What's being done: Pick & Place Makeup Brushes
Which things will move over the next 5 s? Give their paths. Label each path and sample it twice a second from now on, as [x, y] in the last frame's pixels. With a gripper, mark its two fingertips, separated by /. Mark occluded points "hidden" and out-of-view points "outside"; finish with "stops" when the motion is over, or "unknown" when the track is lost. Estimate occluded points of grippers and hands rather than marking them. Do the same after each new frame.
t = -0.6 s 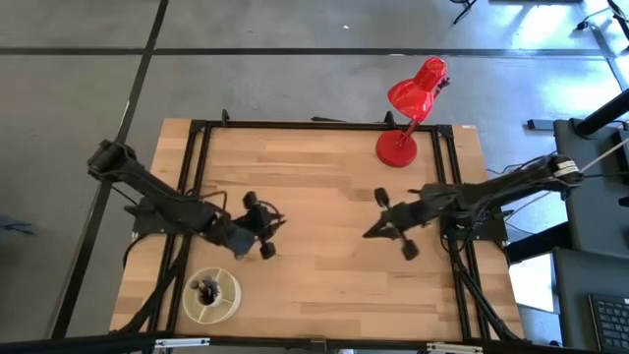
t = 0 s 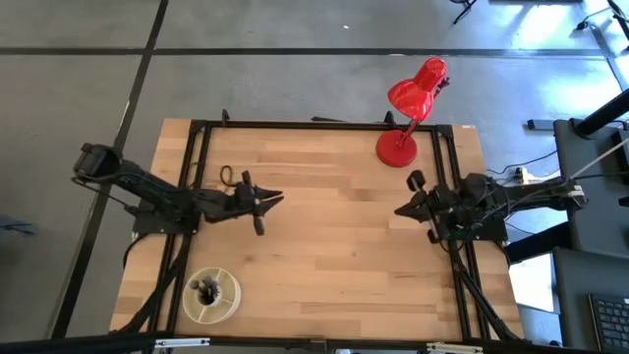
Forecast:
robot's left gripper: [283, 193]/[284, 197] [264, 183]/[265, 187] [255, 186]/[256, 189] [251, 189]/[251, 193] stops
robot's right gripper: [391, 215]/[391, 215] [397, 211]/[397, 211] [399, 209]/[399, 209] [403, 209]/[403, 209] [398, 211]/[397, 211] [396, 211]/[396, 210] [393, 199]/[393, 198] stops

